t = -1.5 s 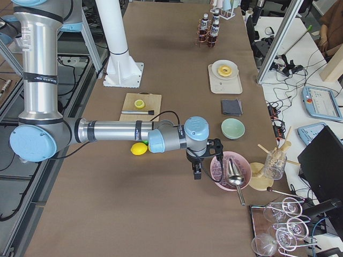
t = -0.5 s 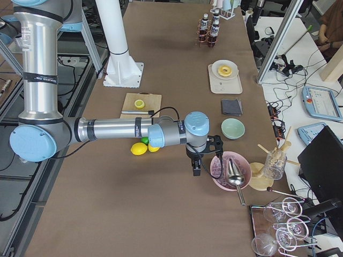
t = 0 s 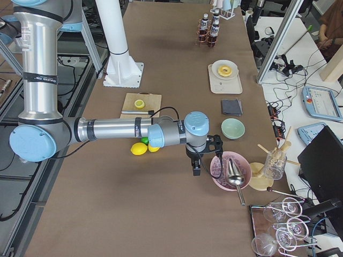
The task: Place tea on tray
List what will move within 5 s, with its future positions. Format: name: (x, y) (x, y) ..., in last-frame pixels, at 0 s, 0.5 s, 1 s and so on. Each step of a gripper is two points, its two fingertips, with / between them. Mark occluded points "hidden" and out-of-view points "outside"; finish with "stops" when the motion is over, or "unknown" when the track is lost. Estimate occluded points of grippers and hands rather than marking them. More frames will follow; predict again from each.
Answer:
robot's left gripper: outside outside outside outside outside outside outside/(194, 3) (192, 0)/(190, 4) (190, 5)/(188, 9) (196, 10)/(195, 15) (201, 12)/(199, 18)

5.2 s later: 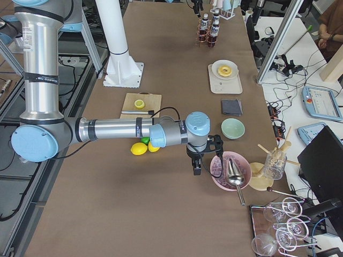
dark tea bottle with white cap: (203, 29) (203, 29) (203, 29) (203, 29) (203, 29) (203, 25) (205, 17) (202, 9) (197, 7) (196, 12) (198, 19)
robot's left gripper: (203, 14)/(200, 20) (204, 13)/(202, 19) (205, 13)/(203, 19) (207, 15)/(205, 19) (207, 17)/(206, 19) (206, 15)/(206, 17) (208, 4)/(207, 6) outside outside outside/(199, 0) (203, 6)/(202, 8)

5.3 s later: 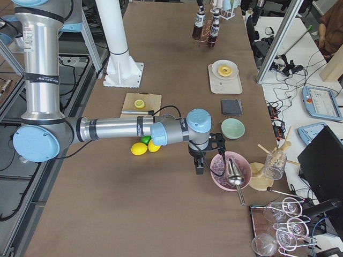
dark tea bottle with white cap: (199, 25) (192, 40) (185, 54) (182, 58) (180, 63) (179, 65) (179, 67) stops
robot's left gripper: (201, 19)/(201, 21) (190, 35)/(191, 37) (184, 43)/(184, 46) (182, 47)/(182, 50) (181, 50)/(181, 52) (180, 53)/(180, 56) (180, 53)/(180, 56) (180, 51)/(180, 56) (184, 44)/(183, 51) (194, 29)/(193, 37) (199, 9)/(197, 15)
robot's right gripper: (197, 154)/(199, 172) (198, 154)/(200, 172) (198, 154)/(201, 171) (198, 153)/(201, 171) (198, 153)/(201, 171) (198, 153)/(201, 170) (199, 152)/(202, 170) (200, 152)/(203, 169) (201, 151)/(205, 168) (204, 147)/(207, 164) (206, 139)/(209, 155)

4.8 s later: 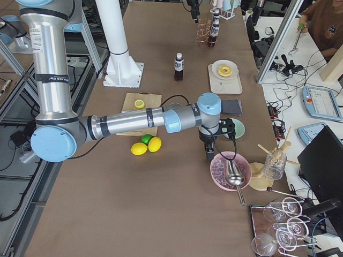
robot's left gripper: (198, 17)/(197, 24) outside/(196, 4) outside outside stops
robot's right gripper: (206, 142)/(209, 158) (206, 130)/(208, 146) (209, 102)/(211, 115) (206, 75)/(207, 86) (193, 68)/(194, 78) (188, 58)/(188, 67) (183, 51)/(182, 60) (179, 49)/(178, 58) (177, 52)/(176, 59) (178, 54)/(177, 60) (180, 54)/(179, 60)

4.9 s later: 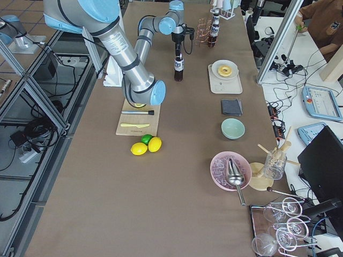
dark tea bottle with white cap: (179, 68) (179, 68) (179, 68) (179, 68) (179, 67) (182, 66) (194, 66) (212, 66) (223, 70) (231, 74) (229, 76)
robot's right gripper: (179, 54)/(179, 60) (181, 54)/(181, 60) (181, 54)/(181, 60) (181, 56)/(181, 60) (181, 56)/(181, 59) (184, 54)/(184, 57) (198, 53)/(198, 55) (217, 52)/(217, 55) (231, 59)/(232, 62) (236, 62)/(236, 65) (234, 64)/(234, 67)

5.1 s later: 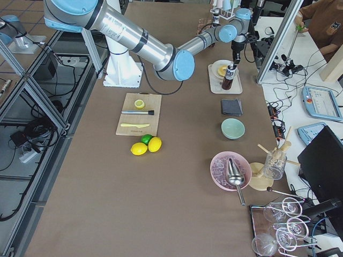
robot's right gripper: (234, 65)/(234, 68) (234, 64)/(235, 68) (233, 53)/(235, 62) (228, 53)/(229, 63) (227, 74)/(228, 85) (219, 113)/(223, 126) (204, 150)/(211, 167) (190, 170)/(194, 189) (190, 168)/(193, 188) stops

